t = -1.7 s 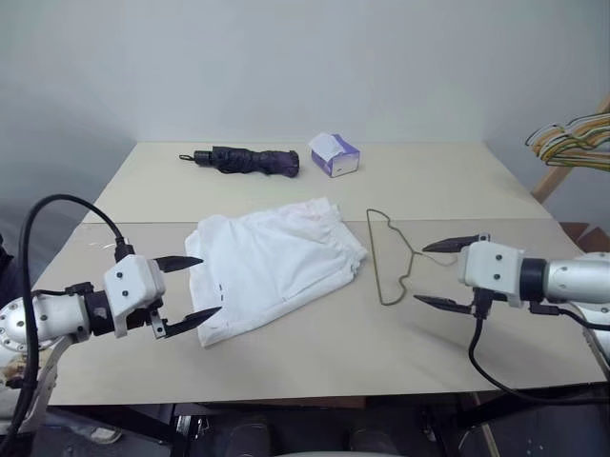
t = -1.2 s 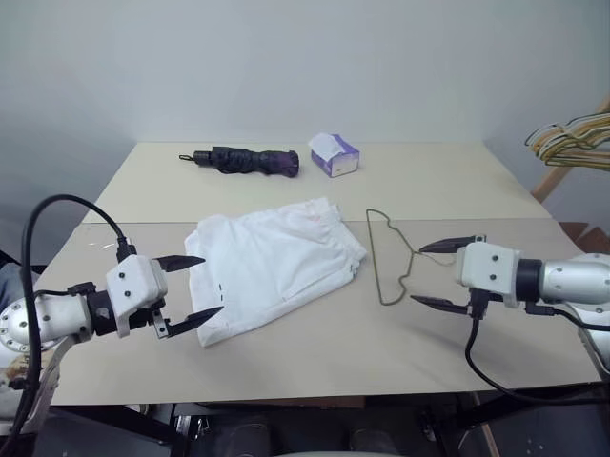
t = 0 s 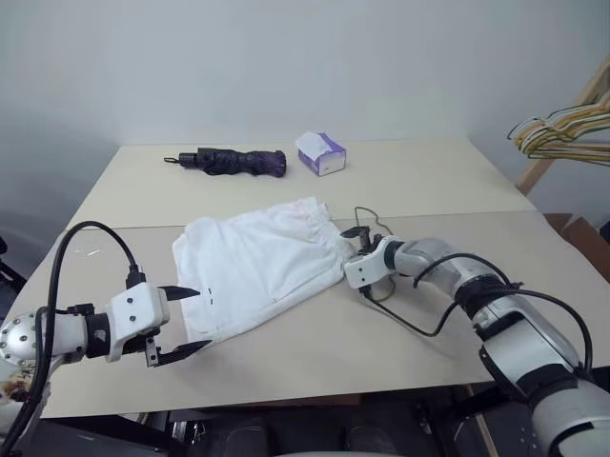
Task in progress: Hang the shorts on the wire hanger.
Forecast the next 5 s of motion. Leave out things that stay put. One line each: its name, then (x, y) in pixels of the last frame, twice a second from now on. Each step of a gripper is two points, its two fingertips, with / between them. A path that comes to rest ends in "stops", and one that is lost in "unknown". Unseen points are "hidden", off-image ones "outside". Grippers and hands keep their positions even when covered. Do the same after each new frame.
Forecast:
white shorts: (255, 264) (253, 265) (250, 265) (254, 265) (257, 264) (260, 244) (261, 194) (261, 143) (270, 170) (287, 279) (286, 293)
left gripper: (201, 293)/(213, 341) (202, 304)/(207, 348) (202, 315)/(202, 355) (203, 324)/(202, 339) (191, 318)/(191, 324) (172, 261)/(173, 266) (154, 137)/(155, 141) (129, 42)/(132, 47) (141, 118)/(142, 123) (187, 318)/(187, 324) (176, 346)/(174, 354)
right gripper: (340, 234)/(342, 268) (337, 245)/(339, 269) (334, 257)/(336, 269) (337, 260)/(339, 268) (343, 269)/(345, 274) (351, 238)/(352, 244) (353, 144)/(354, 150) (369, 78)/(368, 84) (382, 147)/(380, 154) (377, 302)/(378, 308) (394, 322)/(396, 330)

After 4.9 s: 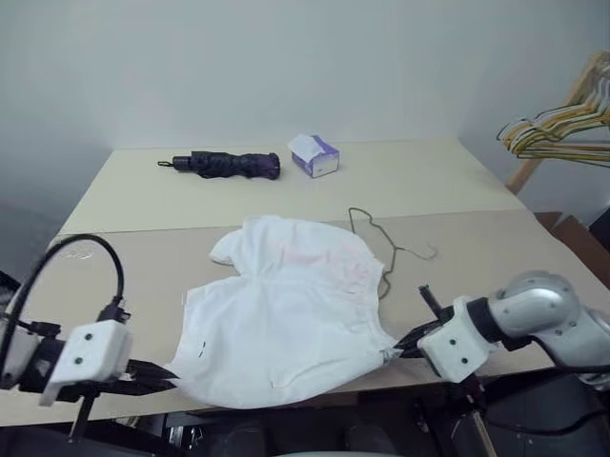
white shorts: (288, 313) (280, 213) (271, 113) (264, 171) (259, 235) (254, 298) (249, 301) (246, 302) (247, 302) (245, 303) (242, 304)
green wire hanger: (379, 251) (376, 250) (373, 249) (373, 250) (377, 252) (380, 253) (379, 253) (382, 254) (398, 260) (394, 259) (391, 259)
left gripper: (179, 377)/(177, 386) (161, 220)/(162, 227) (144, 62)/(147, 68) (154, 148)/(154, 161) (159, 265)/(154, 288) (164, 383)/(153, 414) (202, 308)/(198, 356) (243, 240)/(253, 292) (251, 239)/(261, 291) (261, 244)/(271, 296) (272, 249)/(280, 302)
right gripper: (394, 347)/(396, 354) (396, 225)/(396, 233) (398, 103)/(395, 111) (375, 176)/(376, 187) (362, 242)/(368, 258) (349, 308)/(360, 329) (354, 294)/(367, 316) (363, 286)/(374, 299) (389, 299)/(401, 310) (384, 293)/(404, 310) (379, 288)/(408, 310)

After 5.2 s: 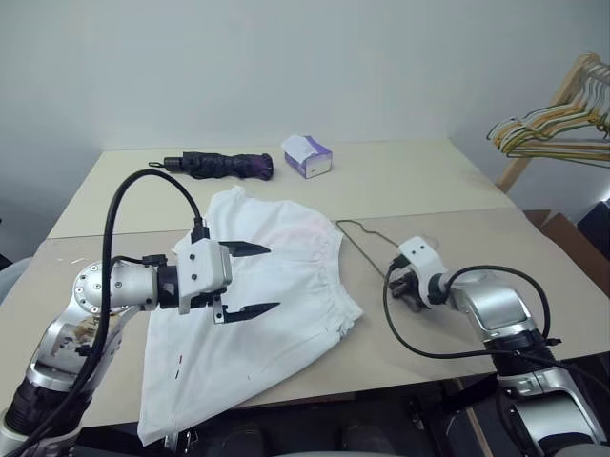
green wire hanger: (391, 259) (400, 236) (344, 185) (311, 167) (302, 172) (294, 165) (279, 146) (270, 131) (280, 119) (291, 106) (326, 106)
left gripper: (271, 250)/(280, 303) (274, 215)/(299, 248) (289, 182)/(301, 191) (292, 166)/(299, 166) (287, 168)/(292, 168) (276, 162)/(280, 163) (250, 146)/(254, 149) (232, 134)/(235, 138) (245, 144)/(250, 153) (258, 153)/(265, 168) (266, 180)/(280, 201)
right gripper: (389, 284)/(412, 308) (393, 253)/(392, 278) (355, 234)/(354, 244) (335, 230)/(333, 234) (330, 231)/(323, 240) (331, 230)/(318, 250) (331, 242)/(325, 267) (326, 251)/(325, 279) (320, 246)/(320, 265) (314, 241)/(314, 251) (326, 240)/(326, 245)

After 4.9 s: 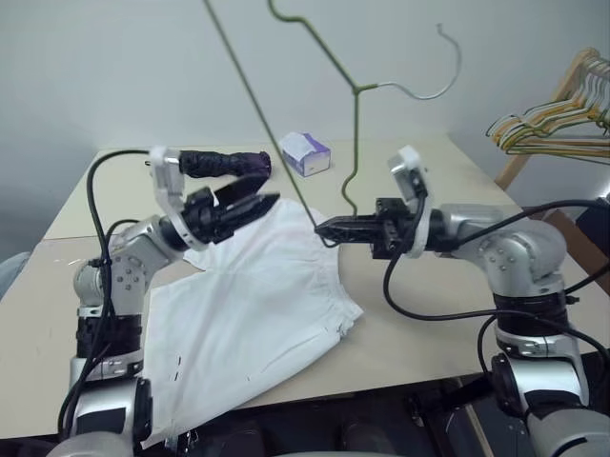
white shorts: (241, 304) (241, 304) (241, 304) (243, 303) (245, 302) (248, 301) (253, 298) (259, 289) (252, 292) (245, 299) (239, 305)
green wire hanger: (315, 84) (370, 197) (412, 287) (401, 286) (389, 277) (374, 261) (361, 247) (347, 222) (321, 221) (311, 229) (301, 237)
left gripper: (268, 175)/(280, 195) (260, 198)/(278, 225) (254, 220)/(277, 251) (256, 232)/(278, 263) (255, 238)/(277, 269) (254, 238)/(276, 270) (255, 241)/(278, 272) (252, 242)/(274, 275) (237, 241)/(254, 286) (245, 227)/(253, 271) (253, 213)/(252, 257)
right gripper: (315, 228)/(315, 232) (374, 292)/(374, 296) (419, 342)/(419, 346) (408, 340)/(408, 344) (405, 336)/(406, 340) (398, 315)/(399, 319) (385, 300)/(386, 304) (372, 279)/(374, 283) (360, 275)/(362, 278) (356, 277)/(357, 280) (351, 279)/(352, 282)

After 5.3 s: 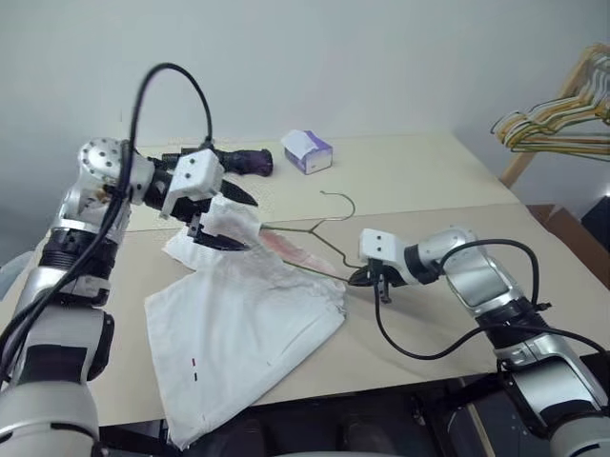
white shorts: (235, 308) (232, 311) (229, 309) (226, 307) (227, 305) (238, 301) (265, 298) (277, 298) (283, 295) (284, 292) (285, 289)
green wire hanger: (295, 242) (291, 246) (283, 238) (284, 208) (281, 203) (282, 199) (273, 215) (268, 223) (266, 223) (271, 221) (275, 219)
left gripper: (258, 205)/(251, 248) (249, 228)/(254, 244) (242, 223)/(246, 236) (241, 198)/(248, 211) (238, 194)/(245, 207) (231, 192)/(241, 206) (220, 207)/(229, 222) (216, 215)/(224, 229) (214, 216)/(222, 230) (219, 212)/(225, 226) (223, 209)/(229, 223)
right gripper: (348, 280)/(349, 284) (348, 281)/(349, 285) (350, 249)/(346, 269) (376, 247)/(356, 272) (335, 276)/(329, 287) (329, 278)/(330, 282) (354, 258)/(355, 262) (366, 251)/(367, 255) (368, 242)/(369, 246) (354, 231)/(355, 235) (340, 220)/(341, 224)

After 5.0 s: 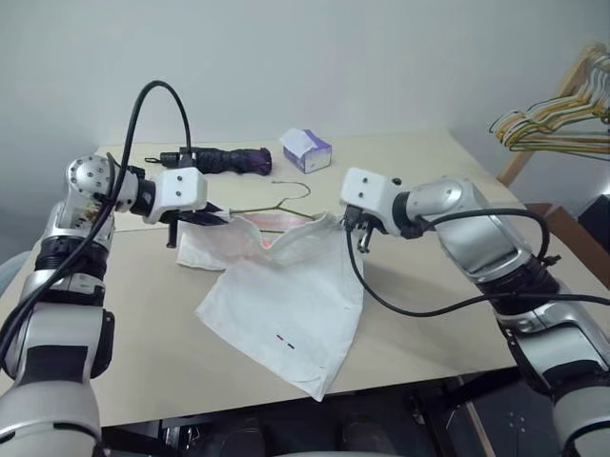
white shorts: (285, 289) (285, 289) (286, 289) (288, 288) (290, 289) (290, 290) (328, 279) (438, 255) (549, 242) (563, 257) (564, 259)
green wire hanger: (275, 219) (278, 220) (278, 221) (278, 222) (281, 220) (285, 219) (351, 209) (443, 195) hidden hidden hidden
left gripper: (223, 209)/(229, 223) (224, 213)/(230, 226) (225, 214)/(231, 226) (224, 215)/(231, 228) (227, 212)/(234, 225) (232, 195)/(236, 223) (237, 171)/(248, 218) (251, 168)/(273, 212) (272, 167)/(291, 213) (272, 168)/(291, 217) (270, 168)/(289, 220)
right gripper: (340, 220)/(341, 224) (333, 220)/(334, 225) (330, 220)/(329, 225) (336, 210)/(330, 232) (340, 212)/(324, 240) (331, 232)/(327, 238) (387, 235)/(385, 240) (463, 234)/(462, 240) outside outside outside

